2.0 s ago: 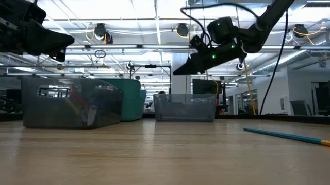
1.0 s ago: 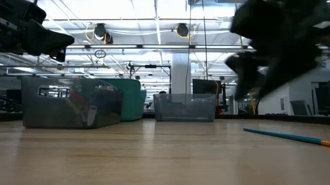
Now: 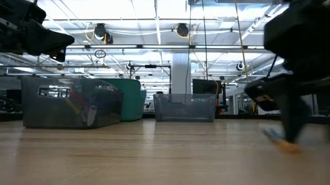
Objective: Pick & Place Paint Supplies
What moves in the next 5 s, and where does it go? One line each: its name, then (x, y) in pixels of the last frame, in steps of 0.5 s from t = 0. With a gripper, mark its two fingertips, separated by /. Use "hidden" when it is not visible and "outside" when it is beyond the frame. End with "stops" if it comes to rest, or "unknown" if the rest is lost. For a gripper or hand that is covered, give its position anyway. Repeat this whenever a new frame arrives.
blue paintbrush: (277, 140) (209, 130) (206, 129) (206, 129) (206, 129) (206, 129) (206, 129) (206, 129) (206, 129) (206, 129) (205, 124)
blue paintbrush: (286, 141) (251, 131) stops
robot's right gripper: (315, 141)/(281, 140) (203, 100)/(196, 98) (157, 107)/(156, 106) (156, 131)/(156, 128) (162, 135)/(162, 132) (154, 113)/(156, 111) (156, 119)/(157, 117) (161, 124)/(161, 122) (159, 128)/(159, 125) stops

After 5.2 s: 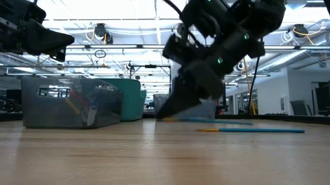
blue paintbrush: (205, 121) (187, 71) (195, 63) (193, 65) (192, 74) (189, 88) (189, 93) (189, 96) (189, 96) (186, 111) (185, 117)
robot's right gripper: (155, 116)/(155, 116) (150, 59)/(150, 59) (164, 43)/(164, 43) (170, 42)/(170, 42) (175, 55)/(175, 55) (172, 73)/(172, 73) (173, 81)/(173, 81) (173, 83)/(173, 83) (173, 83)/(173, 83) (173, 83)/(174, 83) (171, 82)/(174, 83)

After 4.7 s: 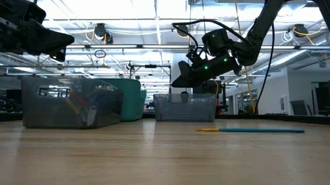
blue paintbrush: (251, 131) (251, 131) (251, 131) (251, 131) (251, 131) (251, 131) (245, 123) (223, 104) (194, 80) (182, 67) (182, 68)
robot's right gripper: (173, 83)/(174, 83) (165, 69)/(169, 71) (162, 50)/(162, 55) (195, 117)/(191, 115) (197, 131)/(195, 129) (199, 133)/(199, 133) (194, 125)/(194, 125) (173, 74)/(173, 74) (165, 35)/(165, 35) (163, 24)/(163, 24) (173, 39)/(173, 39)

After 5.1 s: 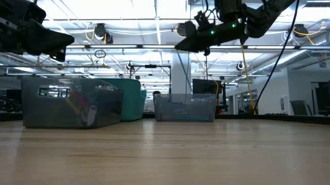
blue paintbrush: (185, 71) (195, 85) (200, 97) (201, 99) (193, 116) stops
robot's right gripper: (175, 43)/(175, 43) (183, 65)/(183, 65) (184, 75)/(184, 75) (185, 76)/(185, 76) (184, 75)/(186, 76) (182, 54)/(185, 57) (202, 21)/(204, 25) (223, 32)/(223, 35) (229, 47)/(231, 47) (239, 45)/(242, 46) (243, 37)/(244, 40)

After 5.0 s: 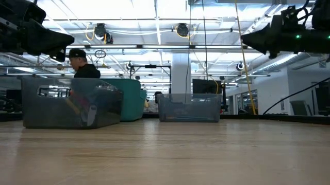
robot's right gripper: (243, 38)/(245, 41) (243, 32)/(243, 36) (248, 30)/(244, 37) (261, 15)/(253, 24) outside/(256, 10) (262, 12)/(254, 21) (254, 37)/(249, 43) (255, 43)/(249, 48) (257, 35)/(252, 40) (263, 31)/(257, 36) (256, 41)/(253, 45)

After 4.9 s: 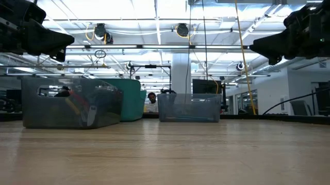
robot's right gripper: (257, 38)/(253, 43) (256, 48)/(253, 51) (254, 57)/(252, 60) (254, 57)/(252, 59) (254, 57)/(252, 59) (253, 58)/(252, 60) (255, 63)/(253, 66) (254, 63)/(252, 66) (253, 61)/(251, 64) stops

